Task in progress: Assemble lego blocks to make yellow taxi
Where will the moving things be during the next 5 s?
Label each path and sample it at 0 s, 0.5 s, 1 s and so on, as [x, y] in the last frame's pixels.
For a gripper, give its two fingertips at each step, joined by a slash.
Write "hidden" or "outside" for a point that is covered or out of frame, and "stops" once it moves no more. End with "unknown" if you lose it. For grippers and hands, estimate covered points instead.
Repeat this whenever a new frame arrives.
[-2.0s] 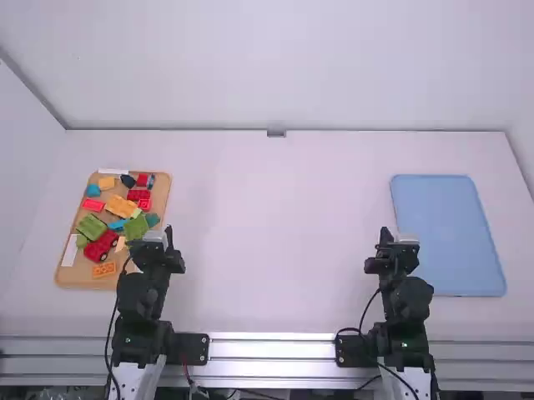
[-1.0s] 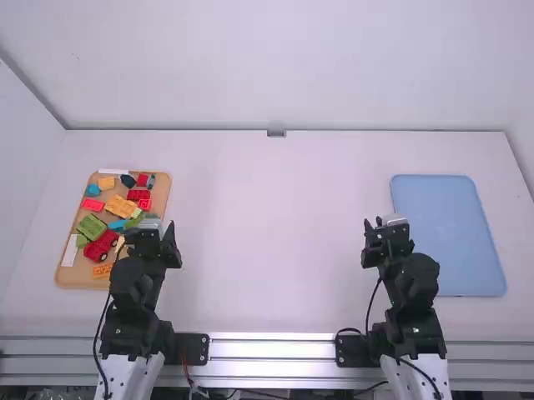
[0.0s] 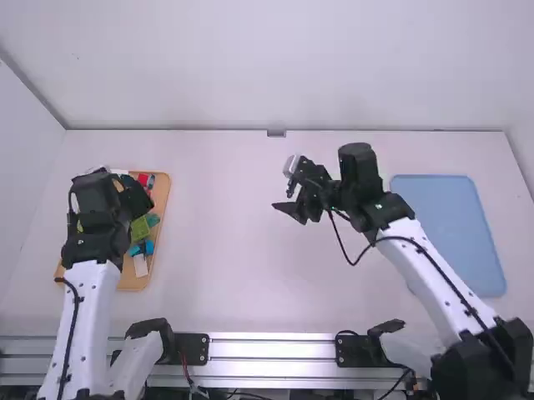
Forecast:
robot's left gripper: [110, 205]/[140, 189] [91, 212]/[121, 186] [66, 243]/[87, 207] [95, 212]/[120, 186] [105, 217]/[123, 196] [111, 216]/[127, 197] [115, 217]/[131, 199] [119, 216]/[134, 198] [119, 221]/[133, 204] [120, 225]/[136, 208] [120, 223]/[134, 211]
robot's right gripper: [275, 204]/[287, 176] [235, 200]/[241, 164] [233, 198]/[239, 162] stops

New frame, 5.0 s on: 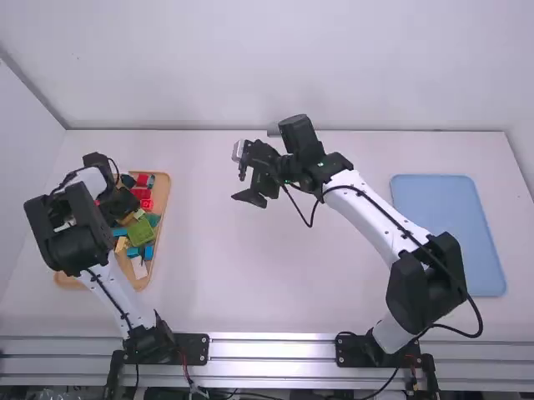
yellow wheeled car base: [122, 212] hidden [236, 201] [274, 247] [272, 243] stops
robot's left gripper: [120, 223]/[134, 211] [114, 206]/[133, 195] [217, 210]/[233, 220] [256, 239]/[261, 257] [259, 232]/[259, 251] [254, 222]/[256, 253] [195, 183]/[221, 203] [119, 211]/[149, 192] [87, 242]/[108, 209] [82, 226]/[107, 197] [74, 210]/[99, 181]
robot's right gripper: [234, 195]/[240, 159] [240, 196]/[247, 161] [275, 205]/[279, 168] [314, 211]/[317, 173] [309, 208]/[311, 168] [308, 203]/[312, 163] [278, 190]/[284, 151] [248, 194]/[259, 157] [243, 192]/[254, 160] [245, 192]/[255, 159] [240, 191]/[250, 157]

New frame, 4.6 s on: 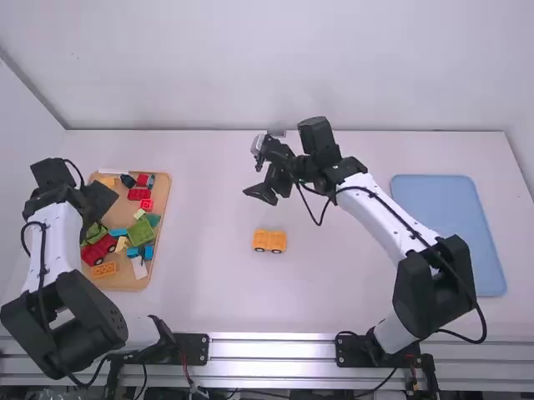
robot's left gripper: [83, 228]/[108, 198] [71, 203]/[98, 176] [69, 183]/[95, 159] [78, 189]/[103, 167] [85, 192]/[107, 169] [96, 199]/[106, 174] [107, 199]/[110, 173] [109, 205]/[112, 184] [107, 205]/[112, 189] stops

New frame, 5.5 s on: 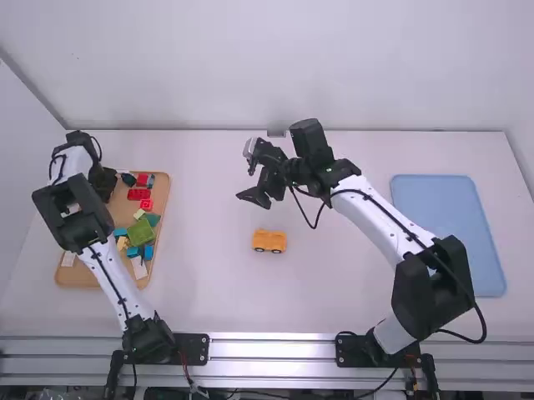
small yellow block: hidden hidden hidden [140, 171] [249, 185] [277, 189] [280, 188] [279, 181] [280, 176] [283, 166] [286, 157]
robot's left gripper: [105, 201]/[109, 193] [105, 200]/[110, 192] [104, 194]/[111, 187] [138, 176]/[145, 172] [261, 185]/[264, 192] [279, 188]/[282, 197] [281, 190]/[283, 200] [281, 181]/[283, 192] [282, 179]/[284, 190] [282, 178]/[284, 189] [265, 170]/[282, 195]
robot's right gripper: [238, 194]/[248, 161] [238, 195]/[248, 162] [238, 194]/[248, 161] [248, 180]/[260, 151] [266, 193]/[266, 167] [288, 212]/[282, 182] [286, 194]/[280, 154] [281, 188]/[277, 163] [275, 184]/[272, 171] [275, 182]/[273, 172] [276, 155]/[281, 146]

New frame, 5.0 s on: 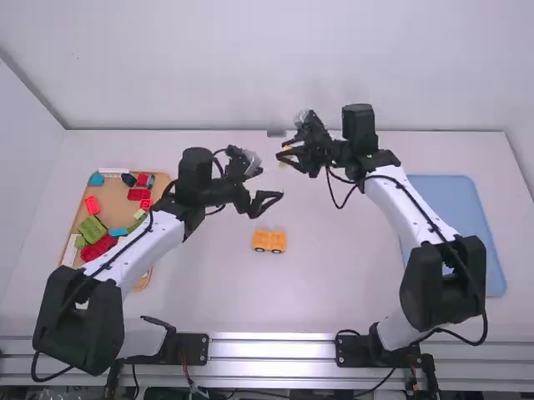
small yellow block: [286, 157] [307, 190] hidden hidden [305, 239] stops
robot's left gripper: [265, 170]/[282, 195] [242, 174]/[266, 197] [225, 179]/[245, 202] [228, 181]/[244, 207] [226, 180]/[243, 206] [226, 180]/[242, 206] [226, 181]/[242, 206] [237, 196]/[245, 229] [261, 221]/[259, 255] stops
robot's right gripper: [276, 155]/[281, 146] [303, 211]/[307, 202] [299, 241]/[299, 231] [304, 248]/[303, 239] [299, 243]/[299, 235] [301, 255]/[302, 227] [301, 221]/[303, 189] [317, 215]/[326, 188] [307, 241]/[312, 211] [305, 249]/[303, 226] [306, 248]/[304, 232]

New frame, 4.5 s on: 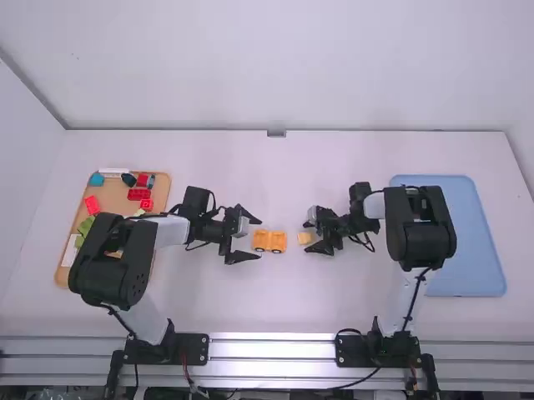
small yellow block: [305, 238] [305, 239] [305, 241] [299, 231] [284, 229] [283, 232] [283, 233] [282, 238] [276, 240] stops
robot's left gripper: [262, 223]/[260, 256] [262, 222]/[260, 256] [261, 226]/[259, 259] [268, 229]/[265, 262] [272, 227]/[269, 259] [273, 231]/[270, 260] [272, 237]/[270, 255] stops
robot's right gripper: [305, 249]/[303, 226] [306, 248]/[304, 232] [303, 246]/[303, 237] [302, 234]/[301, 224] [285, 234]/[284, 224] [285, 235]/[285, 226] [284, 238]/[283, 229] [282, 243]/[282, 233] [278, 246]/[279, 237] stops

